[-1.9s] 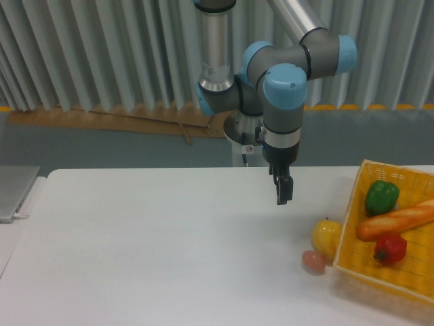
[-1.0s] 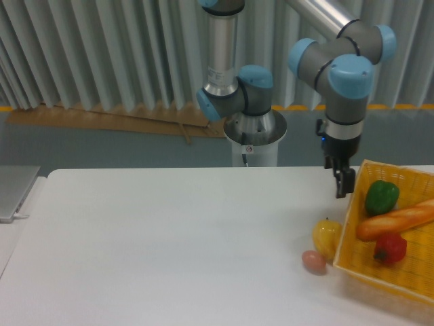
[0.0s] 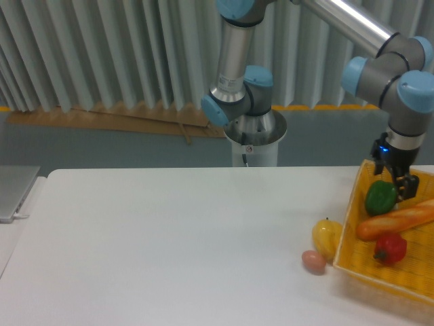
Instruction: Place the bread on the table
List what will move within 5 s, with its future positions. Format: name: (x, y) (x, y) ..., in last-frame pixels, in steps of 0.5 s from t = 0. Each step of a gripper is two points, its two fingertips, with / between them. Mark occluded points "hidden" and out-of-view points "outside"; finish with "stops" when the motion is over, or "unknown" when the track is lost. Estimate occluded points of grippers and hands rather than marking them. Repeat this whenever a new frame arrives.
baguette bread: (409, 218) (409, 218) (409, 218) (409, 218) (409, 219) (409, 220) (410, 221) (411, 222) (411, 223) (409, 218) (404, 205)
gripper: (394, 199)/(375, 174) (431, 212)/(408, 187) outside/(413, 200) (419, 229)/(398, 203) (416, 229)/(395, 203) (413, 228)/(398, 209) (413, 229)/(401, 214) (411, 228)/(402, 216) (409, 228)/(402, 219) (405, 223)/(399, 214) (405, 212)/(399, 203)

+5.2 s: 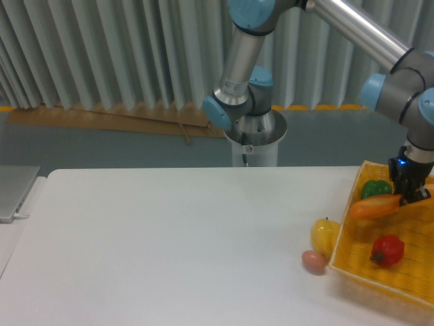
baguette bread: (402, 200) (381, 188) (345, 188) (309, 188) (259, 204) (227, 228) (231, 242) (241, 247) (243, 253) (241, 262) (240, 270)
gripper: (402, 205)/(396, 196) (383, 192)/(376, 183) (349, 184)/(342, 175) (310, 191)/(303, 182) (264, 208)/(256, 200) (229, 232)/(221, 224) (233, 247)/(225, 239) (247, 250)/(238, 242) (255, 254)/(232, 232) (259, 251)/(237, 228) (285, 221)/(270, 195)

